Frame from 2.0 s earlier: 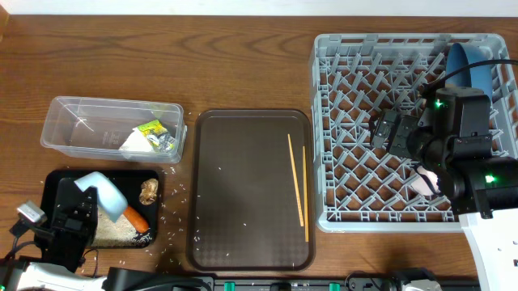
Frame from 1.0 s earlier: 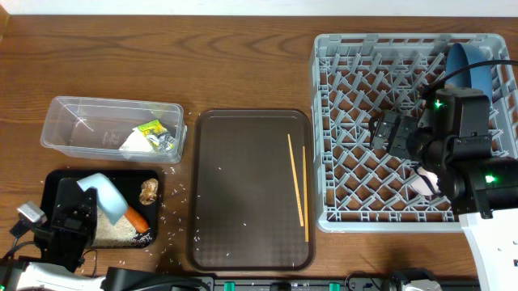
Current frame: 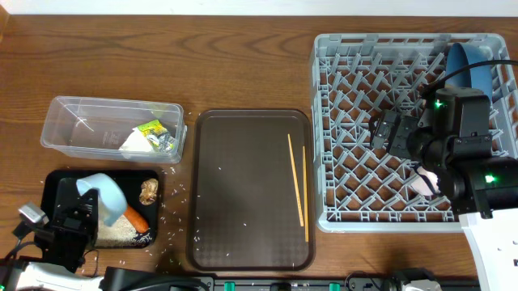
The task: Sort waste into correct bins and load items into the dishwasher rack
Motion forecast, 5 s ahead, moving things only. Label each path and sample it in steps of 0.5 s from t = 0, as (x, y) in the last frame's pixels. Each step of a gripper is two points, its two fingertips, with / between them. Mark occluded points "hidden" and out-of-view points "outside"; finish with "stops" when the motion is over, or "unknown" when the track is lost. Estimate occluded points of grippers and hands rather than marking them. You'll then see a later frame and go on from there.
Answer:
light blue bowl: (103, 200) (112, 210) (109, 210) (109, 212) (109, 212) (108, 212) (107, 211) (105, 208) (100, 195) (95, 186) (86, 194)
left gripper: (94, 189)/(96, 193) (92, 190)/(97, 196) (103, 192)/(109, 199) (118, 184)/(126, 197) (113, 194)/(122, 203) (110, 199)/(118, 206) (107, 202)/(114, 208) (105, 201)/(111, 207) (104, 182)/(109, 188) (101, 169)/(105, 176) (87, 184)/(89, 187)

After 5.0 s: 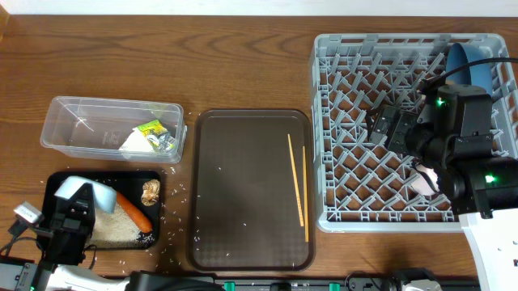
light blue bowl: (86, 194) (84, 190) (86, 192) (101, 177) (163, 118) (241, 107) (318, 97) (361, 97) (352, 112) (344, 117) (339, 117)
left gripper: (87, 184)/(89, 187) (88, 181)/(91, 184) (91, 181)/(94, 184) (105, 170)/(108, 174) (172, 124)/(174, 128) (249, 112)/(251, 116) (327, 100)/(328, 103) (371, 96)/(372, 99) (366, 104)/(366, 108) (338, 91)/(338, 96) (299, 82)/(299, 86)
right gripper: (367, 139)/(375, 108) (367, 139)/(375, 108) (367, 139)/(375, 108) (366, 139)/(375, 108) (365, 140)/(373, 109) (389, 139)/(401, 110) (412, 139)/(429, 112) (426, 139)/(446, 113) stops

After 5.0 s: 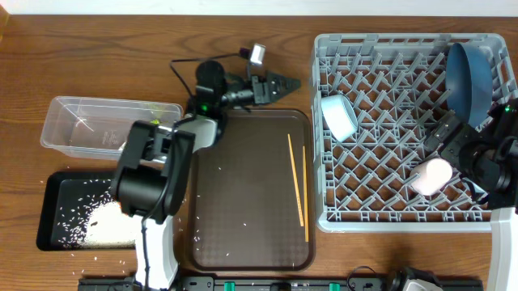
wooden chopstick: (295, 180) (295, 180) (295, 180) (295, 180) (295, 180) (288, 182) (316, 144) (364, 146) (369, 151) stops
left gripper: (299, 82)/(299, 86) (287, 89)/(287, 93) (149, 126)/(166, 154) (131, 143)/(151, 173) (124, 150)/(146, 180) stops
right gripper: (425, 141)/(444, 114) (401, 150)/(398, 124) (316, 163)/(313, 136) (289, 164)/(306, 154) (283, 167)/(299, 165) (283, 166)/(289, 165) (313, 137)/(319, 137) (360, 136)/(368, 136) (363, 136)/(374, 136) (332, 149)/(347, 148) (293, 176)/(310, 173)

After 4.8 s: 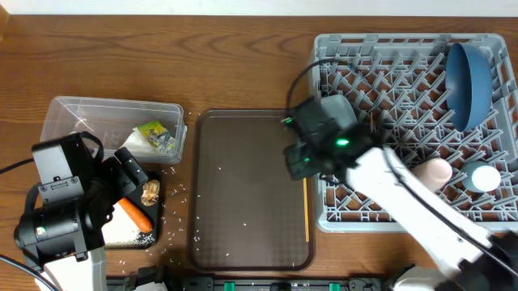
wooden chopstick: (305, 194) (305, 194) (305, 194) (304, 194) (296, 195) (301, 181) (355, 120) (401, 134) (375, 156) (375, 152) (375, 148)
right gripper: (295, 171)/(311, 167) (290, 185)/(308, 181) (290, 188)/(308, 184) (292, 188)/(306, 185) (290, 187)/(297, 186) (294, 174)/(301, 172) (352, 121)/(359, 121) (399, 124)/(405, 125) (370, 123)/(376, 123) (369, 156)/(367, 141) (369, 190)/(359, 159)

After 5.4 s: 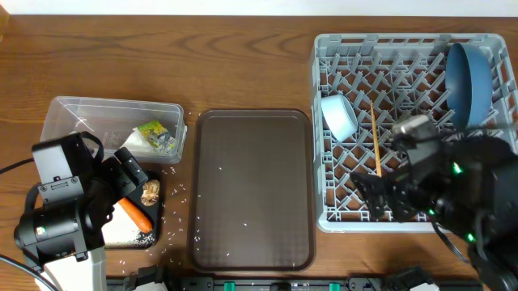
left gripper: (124, 150)/(146, 180) (124, 150)/(146, 180) (124, 150)/(146, 180) (124, 150)/(146, 180) (124, 150)/(146, 180) (124, 150)/(146, 180) (121, 155)/(150, 177) (110, 166)/(158, 169) (117, 169)/(169, 166) (132, 166)/(179, 165) (136, 165)/(182, 164)
right gripper: (368, 217)/(353, 174) (357, 207)/(362, 170) (346, 197)/(371, 166) (335, 188)/(380, 162) stops

